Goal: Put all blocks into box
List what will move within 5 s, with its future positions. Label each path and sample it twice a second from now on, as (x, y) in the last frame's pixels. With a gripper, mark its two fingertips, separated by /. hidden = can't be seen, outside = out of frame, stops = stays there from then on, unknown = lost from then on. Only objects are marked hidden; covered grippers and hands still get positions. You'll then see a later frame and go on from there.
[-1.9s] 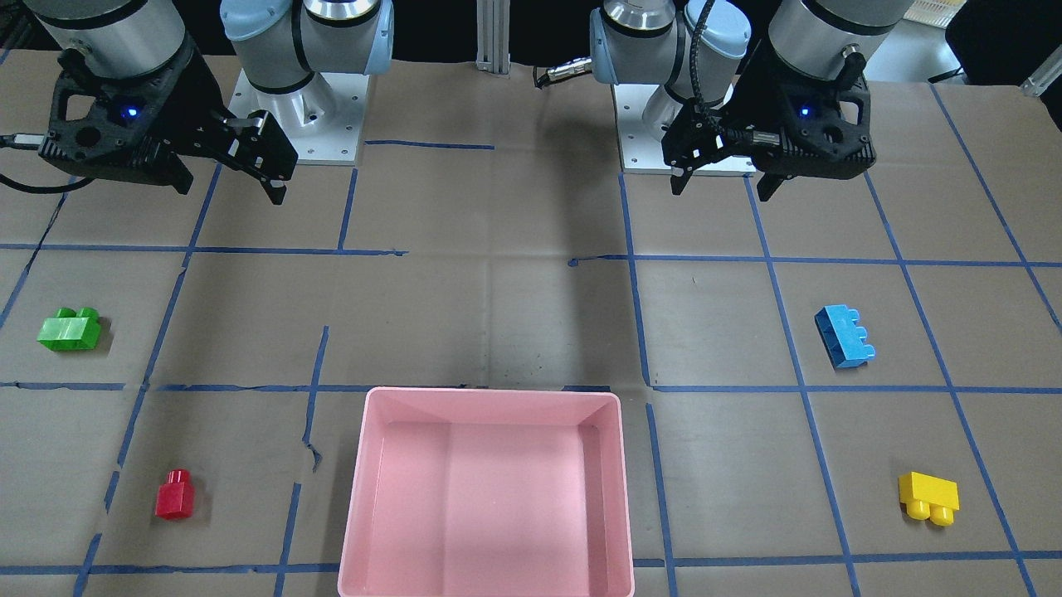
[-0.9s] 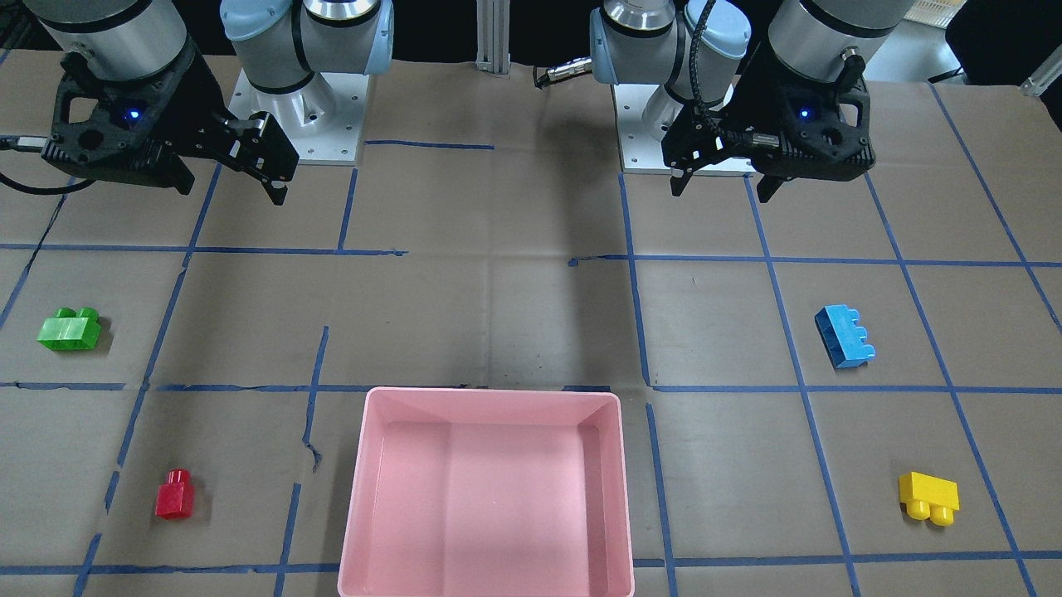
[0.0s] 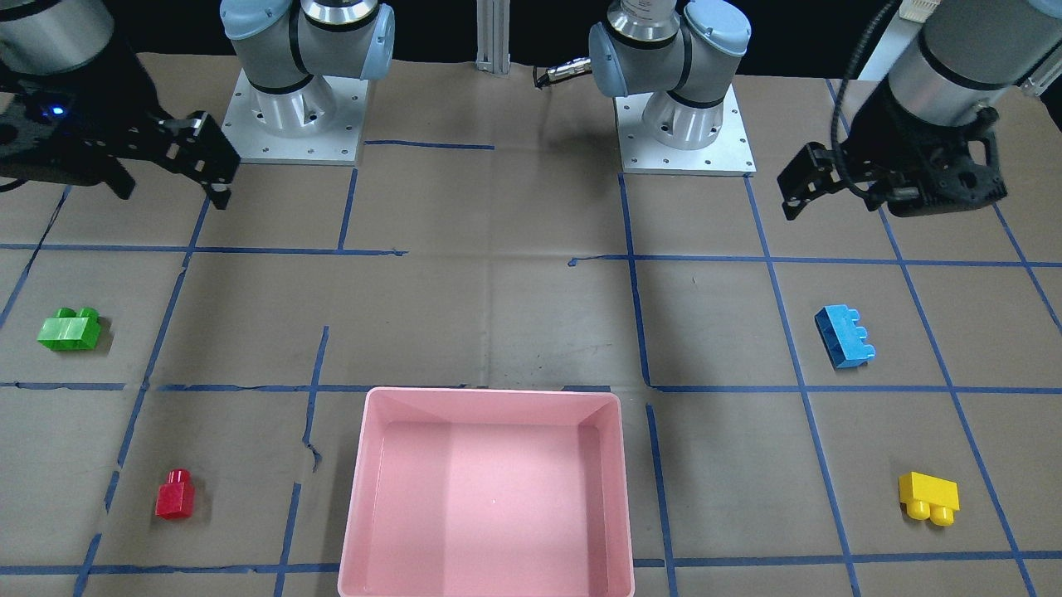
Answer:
blue block: (845, 337) (845, 337) (845, 337) (845, 337) (847, 337) (856, 341) (849, 355) (786, 407) (723, 460) (651, 489) (570, 495)
robot's left gripper: (878, 220)/(807, 226) (904, 289)/(842, 290) (894, 325)/(839, 325) (872, 342)/(820, 342) (866, 342)/(817, 341) (860, 343)/(826, 343) (877, 358)/(842, 358) (830, 415)/(790, 417) (733, 479)/(690, 488) (623, 493)/(580, 507) (590, 479)/(540, 494)
robot's right gripper: (181, 208)/(91, 202) (55, 221)/outside outside (40, 287)/outside (68, 317)/(1, 319) (78, 326)/(16, 325) (85, 324)/(24, 322) (88, 326)/(28, 324) (91, 328)/(42, 328) (69, 329)/(24, 329) (3, 319)/outside

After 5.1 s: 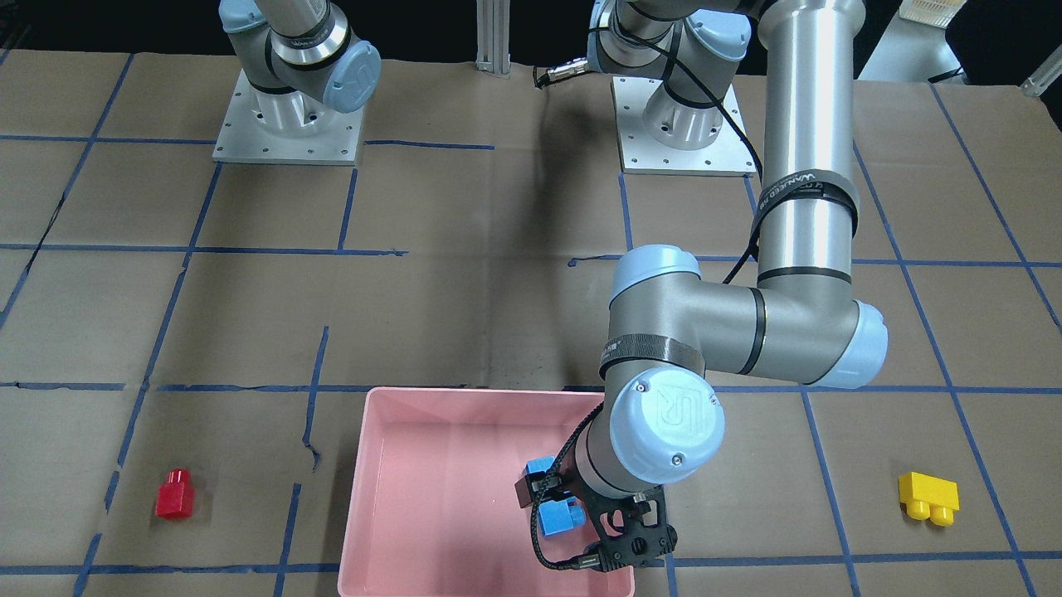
green block: hidden hidden (217, 398) (347, 444) (451, 480) (467, 483) (480, 486) stops
yellow block: (929, 497) (929, 497) (929, 497) (929, 497) (929, 497) (929, 497) (930, 498) (933, 499) (936, 500) (869, 516) (734, 540)
robot's left gripper: (597, 477)/(539, 493) (678, 481)/(610, 504) (824, 480)/(761, 497) (930, 468)/(865, 460) (973, 485)/(906, 459) (974, 507)/(909, 476) (960, 511)/(898, 480) (948, 505)/(902, 484) (961, 505)/(914, 485) (907, 508)/(855, 497) (740, 522)/(687, 529)
robot's right gripper: outside (61, 335)/outside (248, 390)/(185, 385) (413, 461)/(356, 459) (484, 468)/(434, 468) (502, 458)/(429, 459) (488, 444)/(411, 443) (402, 462)/(321, 455) (224, 467)/(137, 462) (162, 468)/(77, 475) (185, 487)/(106, 505)

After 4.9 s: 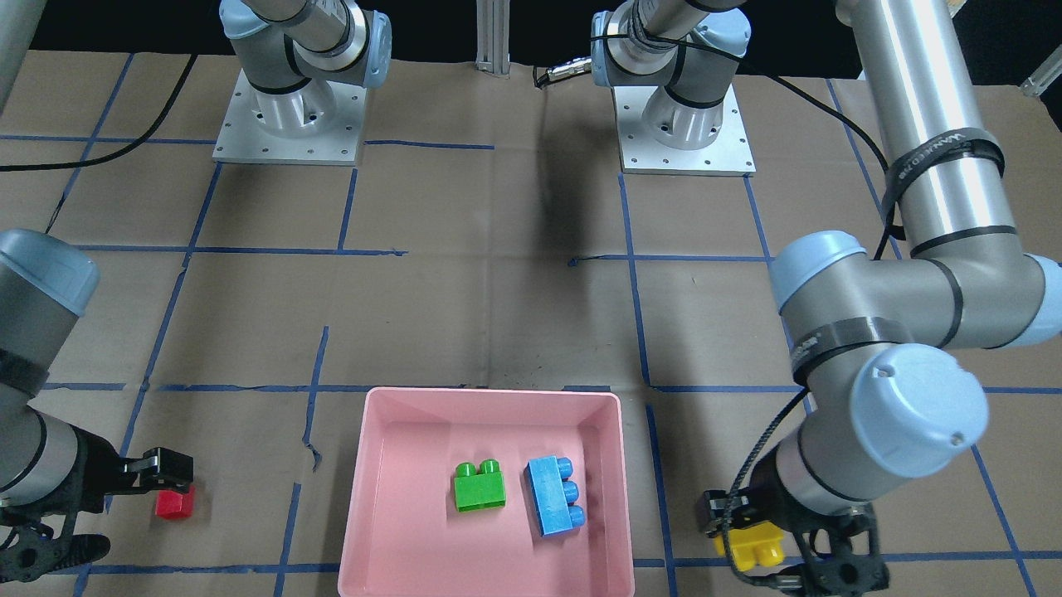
yellow block: (752, 542) (622, 525) (525, 515) (507, 522) (493, 527) stops
red block: (174, 494) (174, 494) (174, 495) (171, 497) (185, 495) (243, 480) (302, 465) (363, 464) (426, 475) (463, 482) (473, 485)
robot's left gripper: (768, 523)/(715, 527) (588, 496)/(537, 509) (546, 486)/(487, 500) (586, 440)/(516, 453) (708, 315)/(630, 316) (744, 237)/(662, 236) (763, 228)/(682, 227) (769, 230)/(688, 230) stops
robot's right gripper: (183, 485)/(104, 502) (191, 493)/(114, 512) (204, 479)/(136, 495) (199, 481)/(152, 491) (174, 494)/(147, 499) (131, 485)/(99, 489) (246, 454)/(213, 452) (424, 459)/(395, 455) (466, 467)/(429, 463) (481, 466)/(408, 458) (451, 462)/(373, 454)

